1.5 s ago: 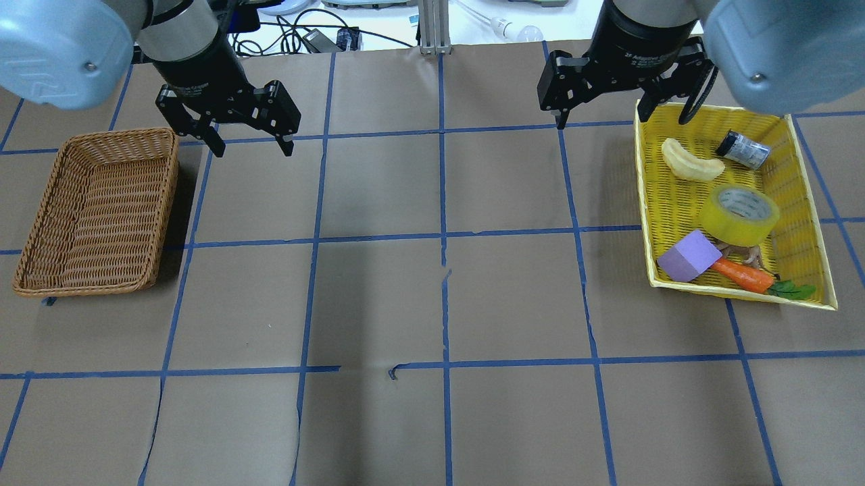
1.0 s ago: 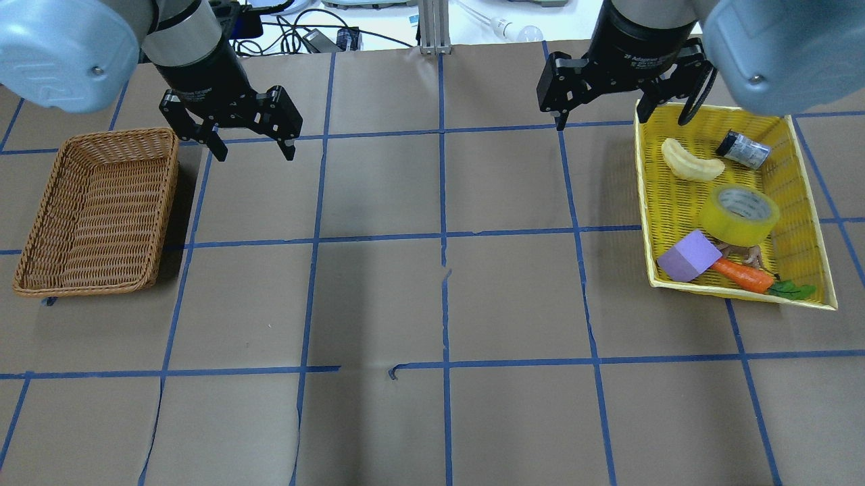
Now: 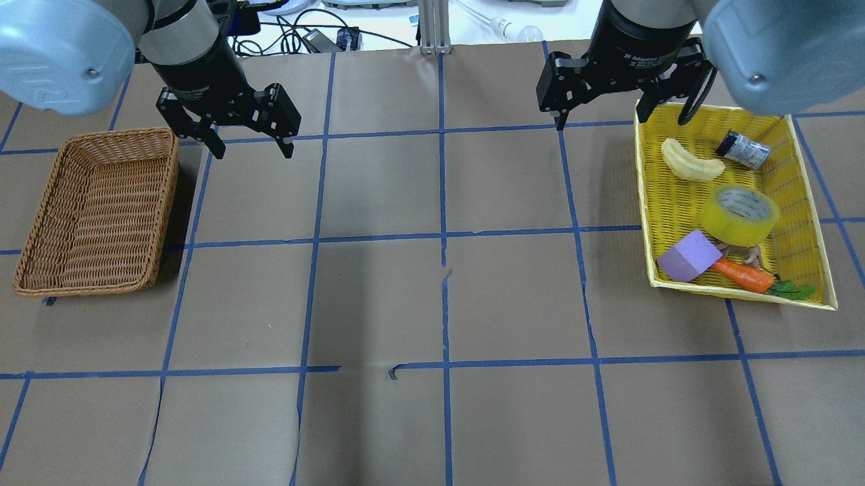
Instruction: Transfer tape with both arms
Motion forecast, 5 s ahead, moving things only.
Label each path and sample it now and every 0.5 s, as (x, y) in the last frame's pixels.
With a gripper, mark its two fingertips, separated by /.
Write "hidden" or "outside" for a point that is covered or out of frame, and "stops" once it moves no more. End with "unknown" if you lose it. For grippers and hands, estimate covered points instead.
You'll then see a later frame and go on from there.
yellow tape roll: (739, 215) (739, 215) (739, 215) (739, 215) (739, 215) (739, 215) (739, 215) (739, 215) (743, 192) (678, 160) (584, 162)
robot's right gripper: (561, 123)/(637, 116) (561, 124)/(637, 118) (561, 125)/(637, 118) (572, 123)/(646, 117) (654, 135)/(718, 124) (719, 193)/(763, 174) (723, 226)/(756, 203) (725, 231)/(744, 217) (730, 216)/(737, 210) (660, 167)/(670, 161) (518, 174)/(528, 169)

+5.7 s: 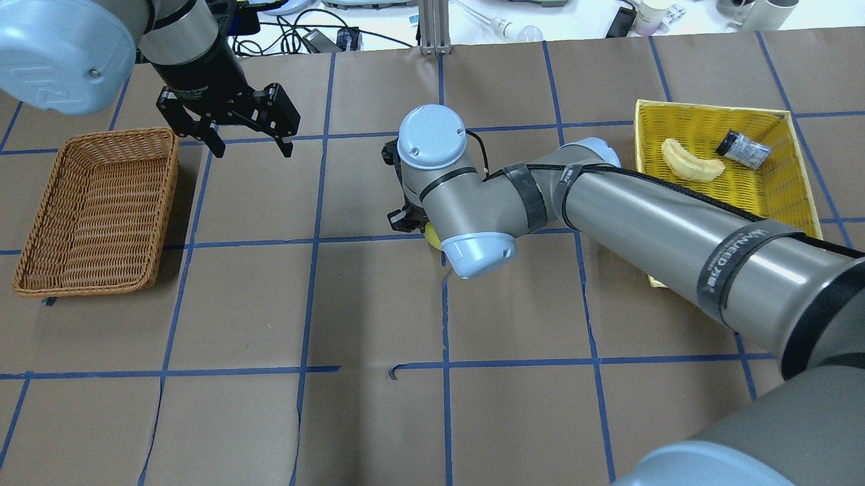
yellow tape roll: (456, 223) (445, 228) (445, 228) (445, 228) (445, 228) (445, 228) (445, 228) (445, 228) (444, 227) (414, 209) (306, 175)
robot's left gripper: (225, 153)/(287, 151) (225, 153)/(287, 151) (225, 153)/(287, 151) (236, 155)/(297, 152) (309, 167)/(367, 162) (374, 187)/(426, 181) (398, 202)/(446, 195) (398, 222)/(444, 219) (407, 228)/(435, 226) (398, 212)/(409, 211) (279, 176)/(289, 176)
robot's right gripper: (425, 224)/(435, 221) (417, 233)/(429, 229) (416, 198)/(464, 184) (513, 153)/(576, 147) (570, 126)/(642, 124) (575, 118)/(648, 116) (574, 116)/(647, 114) stops

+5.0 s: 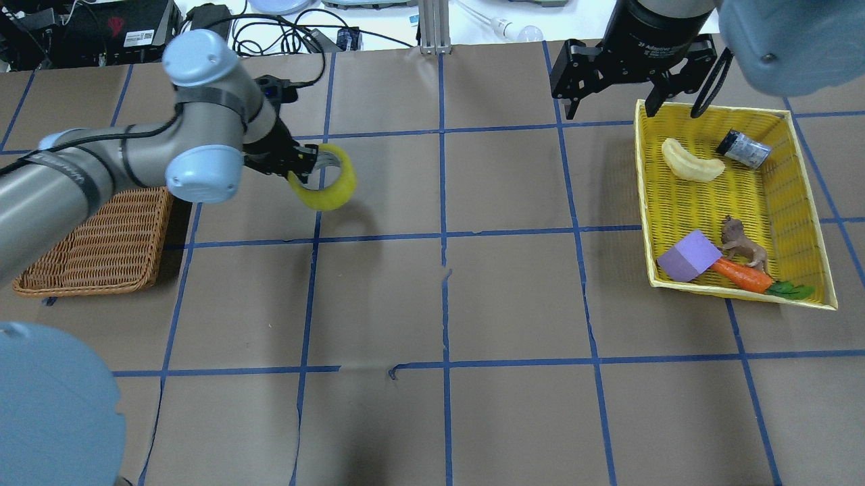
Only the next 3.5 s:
yellow tape roll: (323, 177) (216, 176) (136, 199) (94, 223) (105, 225) stops
robot's left gripper: (293, 178)/(303, 178) (156, 176)/(167, 177) (68, 206)/(79, 209) (69, 217)/(79, 219) (69, 194)/(94, 197) (118, 164)/(168, 161) (192, 155)/(248, 144) (221, 168)/(283, 157)

